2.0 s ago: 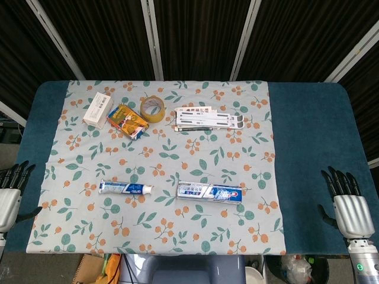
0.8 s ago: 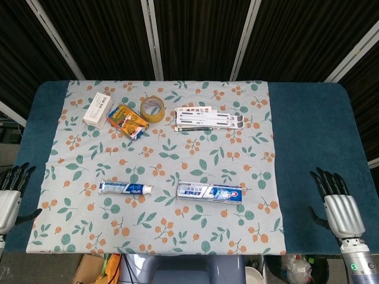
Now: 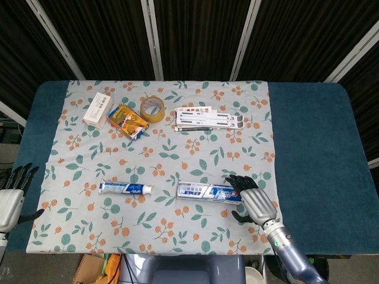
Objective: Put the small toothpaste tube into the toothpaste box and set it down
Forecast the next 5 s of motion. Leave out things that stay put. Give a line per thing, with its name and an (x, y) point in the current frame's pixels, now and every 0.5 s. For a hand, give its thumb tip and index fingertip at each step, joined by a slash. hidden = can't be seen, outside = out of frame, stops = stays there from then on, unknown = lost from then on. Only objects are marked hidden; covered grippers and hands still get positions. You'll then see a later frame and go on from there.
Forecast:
small toothpaste tube: (126, 188) (126, 188) (126, 188) (126, 188) (126, 188) (126, 188) (126, 188) (126, 189) (126, 178) (131, 156) (145, 144)
blue and white toothpaste box: (209, 193) (209, 193) (209, 193) (210, 192) (212, 187) (224, 182) (231, 176) (232, 176) (235, 172) (238, 171) (241, 170)
left robot hand: (44, 210)/(39, 167) (45, 210)/(40, 167) (47, 209)/(42, 167) (49, 209)/(44, 167) (52, 207)/(48, 168) (71, 194)/(72, 165) (103, 193)/(109, 170) (117, 196)/(121, 179) (115, 184)/(121, 169) (120, 162)/(128, 145) (135, 149)/(145, 132)
right robot hand: (233, 212)/(226, 178) (224, 205)/(218, 173) (221, 205)/(215, 176) (217, 203)/(213, 180) (221, 198)/(219, 179) (232, 194)/(232, 175) (239, 188)/(239, 170) (239, 187)/(239, 169) (242, 184)/(243, 167) (245, 183)/(246, 165) (248, 182)/(249, 164)

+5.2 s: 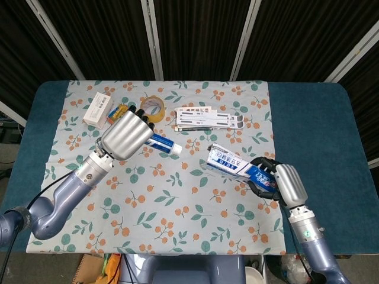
small toothpaste tube: (151, 139) (173, 136) (188, 135) (190, 133) (191, 130) (196, 133) (204, 140) (213, 147) (223, 150) (235, 152) (254, 140)
blue and white toothpaste box: (242, 169) (244, 170) (247, 169) (248, 170) (246, 170) (245, 172) (243, 175) (242, 177) (242, 180) (243, 181) (254, 170)
left robot hand: (141, 144)/(152, 127) (163, 141)/(174, 125) (180, 140)/(191, 125) (180, 138)/(190, 122) (179, 135)/(190, 118) (185, 137)/(195, 121) (194, 142)/(208, 131) (205, 147)/(223, 140) (213, 148)/(233, 134) (221, 145)/(251, 124) (231, 149)/(266, 130)
right robot hand: (249, 182)/(250, 163) (249, 183)/(251, 163) (251, 182)/(255, 162) (250, 183)/(255, 162) (250, 183)/(255, 162) (249, 185)/(254, 164) (247, 188)/(251, 167) (245, 189)/(249, 168) (244, 188)/(250, 167) (246, 185)/(252, 165) (257, 179)/(263, 161)

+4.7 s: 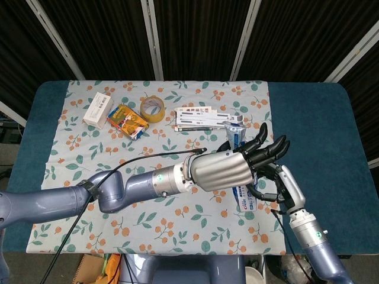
small toothpaste tube: (240, 153) (263, 132) (264, 124) (281, 108) (338, 82) (354, 95) hidden hidden hidden hidden hidden
blue and white toothpaste box: (243, 180) (261, 164) (273, 152) (291, 137) (340, 115) (355, 112) (362, 118) (306, 148) (268, 196) (253, 201) (249, 199)
left robot hand: (227, 143)/(264, 124) (234, 153)/(266, 134) (155, 160)/(190, 129) (88, 173)/(115, 137) (62, 178)/(71, 151) (59, 188)/(66, 160) (60, 189)/(67, 160) (61, 189)/(67, 160) (63, 190)/(71, 161) stops
right robot hand: (248, 185)/(253, 166) (263, 176)/(270, 157) (279, 158)/(284, 142) (298, 144)/(305, 128) (344, 128)/(356, 121) (366, 126)/(378, 120) (378, 131)/(378, 124) (314, 149)/(319, 134) (268, 193)/(268, 181) (254, 202)/(255, 187) (248, 214)/(252, 180)

